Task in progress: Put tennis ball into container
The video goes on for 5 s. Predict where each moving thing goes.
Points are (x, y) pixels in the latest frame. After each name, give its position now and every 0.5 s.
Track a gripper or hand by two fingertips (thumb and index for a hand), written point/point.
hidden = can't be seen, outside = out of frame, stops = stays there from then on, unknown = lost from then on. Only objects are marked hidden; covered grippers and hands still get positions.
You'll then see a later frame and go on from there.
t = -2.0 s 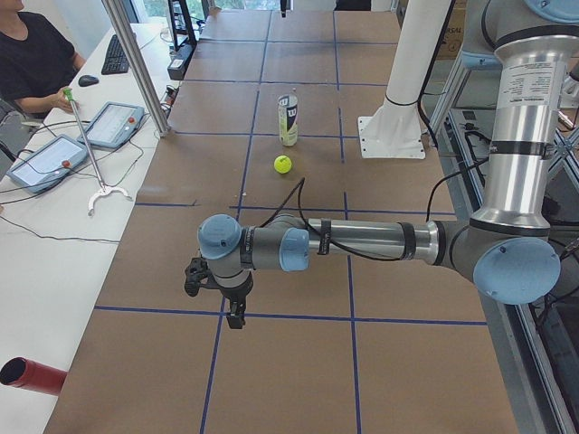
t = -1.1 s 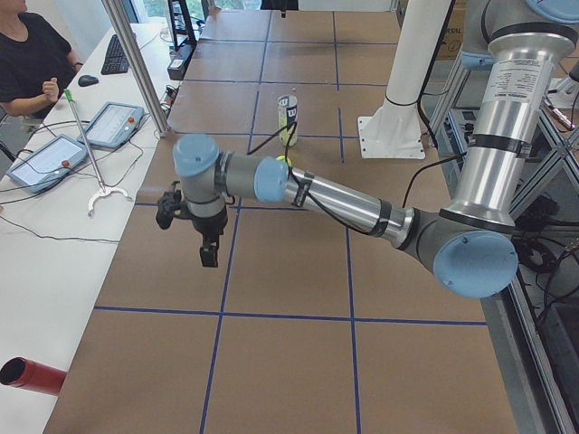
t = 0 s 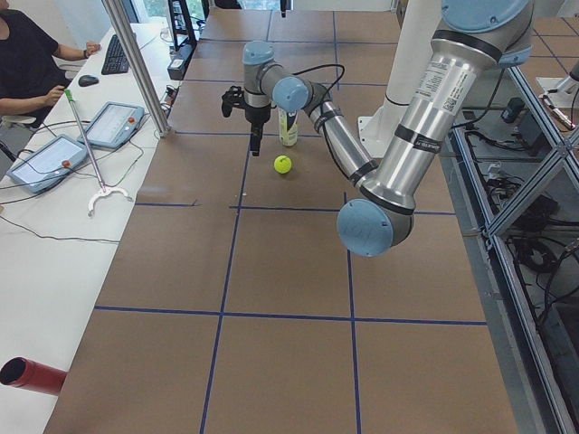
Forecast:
yellow tennis ball: (282, 165) (282, 165) (282, 165) (282, 165) (282, 165) (280, 153) (277, 138) (276, 121) (279, 102) (282, 83) (282, 86)
left gripper: (255, 156)/(255, 150) (267, 160)/(267, 154) (277, 164)/(277, 157) (280, 168)/(280, 161) (283, 173)/(283, 164) (280, 161)/(280, 153) (277, 145)/(277, 137) (277, 128)/(277, 120) (281, 109)/(280, 101) (285, 90)/(284, 83) (284, 93)/(284, 85)
hand on the left: (61, 87)/(65, 90) (63, 91)/(66, 94) (63, 94)/(67, 97) (63, 94)/(66, 97) (63, 94)/(66, 97) (60, 96)/(63, 100) (56, 100)/(60, 103) stops
hand on the right: (93, 45)/(100, 47) (85, 58)/(90, 60) (79, 67)/(82, 69) outside outside outside outside outside outside outside outside

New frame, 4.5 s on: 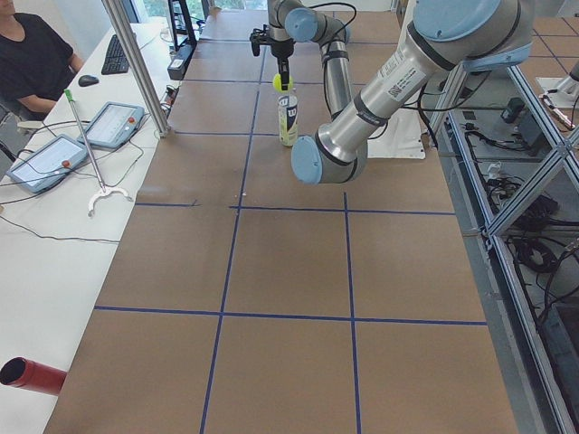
yellow tennis ball: (282, 82) (282, 86) (282, 89) (284, 95) (286, 101) (288, 106) (288, 106) hidden hidden (288, 106) (288, 106)
left gripper: (285, 89)/(284, 82) (284, 93)/(284, 85) (283, 96)/(283, 89) (285, 97)/(285, 90) (288, 98)/(288, 91) (284, 102)/(284, 96) (252, 122)/(251, 116) (219, 193)/(215, 187) (225, 270)/(221, 263) (230, 327)/(227, 320) (234, 327)/(232, 320)

